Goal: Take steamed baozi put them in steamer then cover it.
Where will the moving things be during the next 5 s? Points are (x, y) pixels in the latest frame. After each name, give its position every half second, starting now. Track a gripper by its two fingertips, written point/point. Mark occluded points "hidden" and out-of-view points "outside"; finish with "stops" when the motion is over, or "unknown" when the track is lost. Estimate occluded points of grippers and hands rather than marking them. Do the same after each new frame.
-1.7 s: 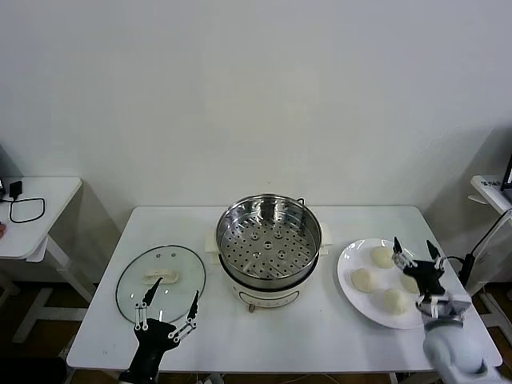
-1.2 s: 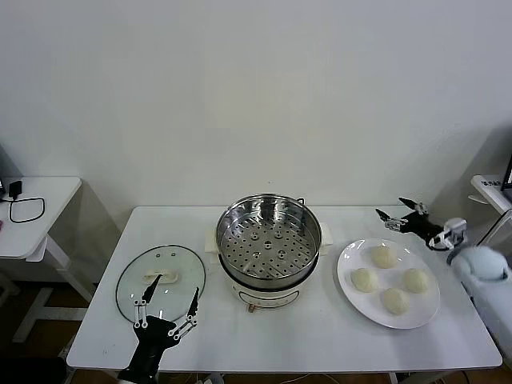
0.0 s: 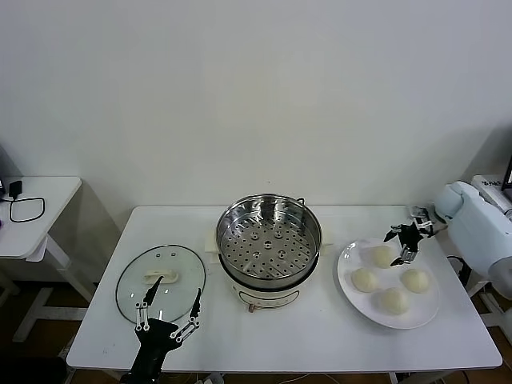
white baozi: (383, 257) (374, 240) (365, 224) (334, 195) (289, 201) (269, 216) (265, 222) stops
robot's left gripper: (159, 276)/(199, 288) (159, 277)/(199, 288) (159, 273)/(199, 285) (160, 271)/(201, 283) (161, 270)/(202, 282) (157, 269)/(200, 281) (155, 265)/(198, 277) (157, 266)/(199, 278) stops
robot's right gripper: (387, 241)/(394, 266) (385, 246)/(392, 267) (376, 223)/(387, 243) (315, 182)/(334, 197) (271, 202)/(295, 209) (258, 215)/(282, 220) (254, 215)/(282, 220) (295, 187)/(320, 204) (367, 212)/(382, 238) (375, 250)/(386, 276) (365, 262)/(374, 288)

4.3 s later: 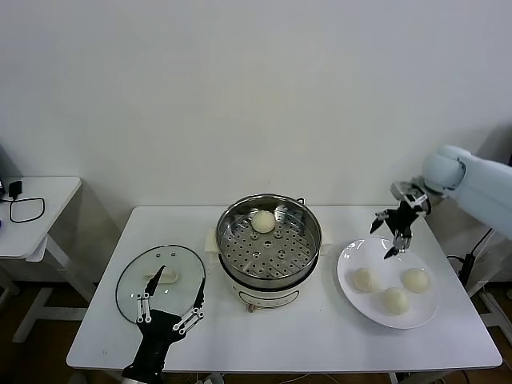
white baozi: (364, 280) (364, 280) (364, 280) (365, 274) (349, 232) (292, 223) (252, 237) (242, 245) stops
robot's right gripper: (376, 240)/(388, 266) (369, 258)/(379, 284) (362, 266)/(371, 292) (363, 263)/(372, 284) (343, 215)/(355, 236) (279, 213)/(291, 234) (245, 231)/(254, 251) (238, 236)/(248, 258) (255, 221)/(268, 247) (346, 212)/(361, 239) (393, 259)/(411, 287)

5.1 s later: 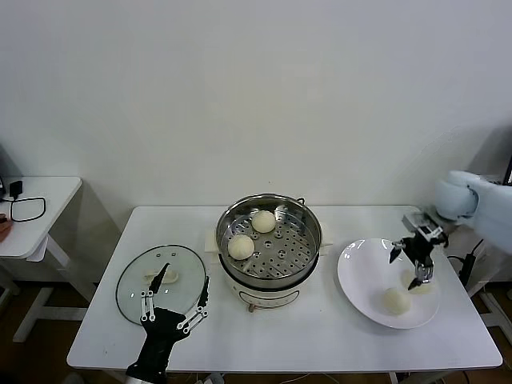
white baozi: (395, 301) (396, 301) (397, 301) (384, 275) (344, 239) (297, 234) (279, 254) (272, 262) stops
robot's right gripper: (395, 266)/(414, 294) (390, 284)/(407, 312) (396, 289)/(410, 313) (388, 272)/(402, 292) (332, 211)/(351, 229) (284, 232)/(309, 240) (269, 254)/(293, 253) (262, 265)/(286, 262) (259, 260)/(291, 256) (305, 201)/(334, 217) (390, 218)/(406, 244)

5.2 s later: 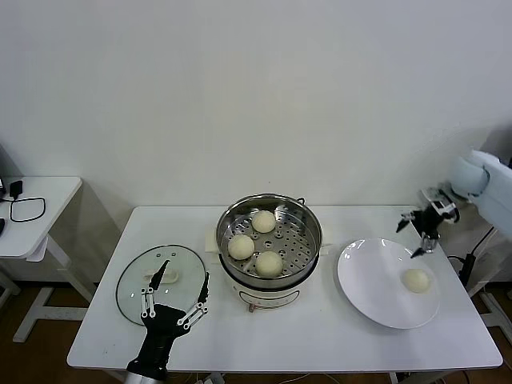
white baozi: (415, 280) (415, 280) (413, 271) (410, 255) (346, 210) (302, 219) (294, 232) (294, 238) stops
robot's left gripper: (165, 260)/(207, 273) (163, 263)/(205, 275) (162, 262)/(204, 274) (165, 258)/(207, 271) (167, 256)/(209, 269) (164, 256)/(206, 268) (160, 256)/(202, 267) (158, 256)/(201, 267) (159, 254)/(202, 266) (154, 244)/(197, 257) (138, 227)/(181, 239)
robot's right gripper: (404, 234)/(417, 260) (413, 261)/(425, 287) (415, 270)/(425, 293) (406, 245)/(415, 264) (341, 202)/(351, 221) (300, 211)/(310, 230) (292, 225)/(302, 243) (291, 228)/(302, 248) (289, 220)/(303, 245) (259, 171)/(261, 204) (336, 114)/(305, 134)

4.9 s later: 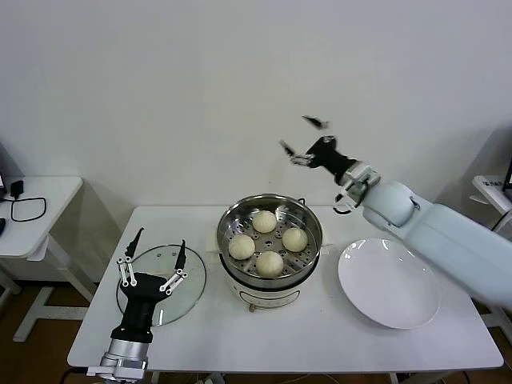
glass lid with white handle: (161, 285) (161, 285) (161, 285) (161, 285) (161, 285) (159, 284) (151, 248) (159, 220) (223, 220) (259, 227) (266, 230)
robot's left gripper: (141, 230)/(185, 242) (143, 237)/(175, 252) (156, 269)/(167, 287) (156, 262)/(162, 279) (159, 249)/(165, 266) (159, 251)/(162, 259) (147, 239)/(148, 241) (143, 182)/(145, 185) (216, 185)/(218, 188) (257, 192)/(258, 195) (275, 198)/(275, 202)
robot's right gripper: (313, 115)/(287, 140) (407, 156)/(371, 159) (430, 216)/(395, 214) (435, 236)/(399, 232) (432, 242)/(396, 239) (429, 242)/(394, 239) (429, 240)/(393, 237) (430, 240)/(394, 237) (424, 245)/(389, 241) (415, 245)/(381, 242) (415, 245)/(382, 242)

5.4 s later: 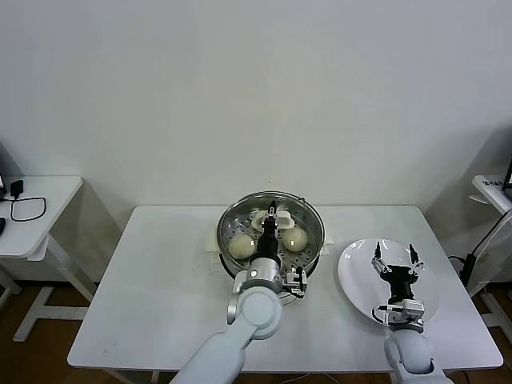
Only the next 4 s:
robot's left gripper: (274, 199)/(274, 203) (271, 200)/(271, 204) (272, 202)/(272, 205) (271, 199)/(270, 207) (266, 203)/(266, 220) (236, 204)/(250, 229) (161, 194)/(195, 210) (149, 214)/(183, 222) (145, 228)/(178, 235)
robot's right gripper: (413, 245)/(380, 242) (416, 245)/(383, 241) (419, 245)/(386, 241) (419, 245)/(386, 241) (417, 242)/(384, 239) (414, 245)/(381, 241) (406, 252)/(374, 248) (401, 255)/(370, 252) (392, 259)/(361, 256)

